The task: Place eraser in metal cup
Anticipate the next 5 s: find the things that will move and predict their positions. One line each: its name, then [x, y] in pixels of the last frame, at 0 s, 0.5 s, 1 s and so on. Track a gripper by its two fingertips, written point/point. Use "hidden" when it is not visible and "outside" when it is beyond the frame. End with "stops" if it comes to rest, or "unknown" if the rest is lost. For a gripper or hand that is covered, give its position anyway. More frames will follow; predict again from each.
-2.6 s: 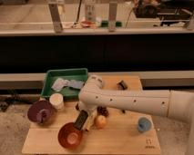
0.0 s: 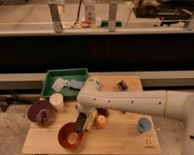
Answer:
black rectangular eraser: [80, 123] [80, 123] [79, 121] [78, 114] [78, 109] [79, 105] [78, 105] [78, 106] [77, 106] stops
robot's right gripper: [84, 112]/[83, 112] [85, 113]/[82, 112] [84, 112]/[83, 111] [83, 106]/[82, 105] [84, 100]/[83, 100] [86, 98]/[86, 97] [85, 99]/[84, 98] [86, 102]/[82, 97] stops

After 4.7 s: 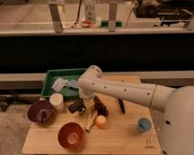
robot's right gripper: [85, 102]/[82, 97] [85, 102]/[82, 97] [89, 106]/[79, 92] stops

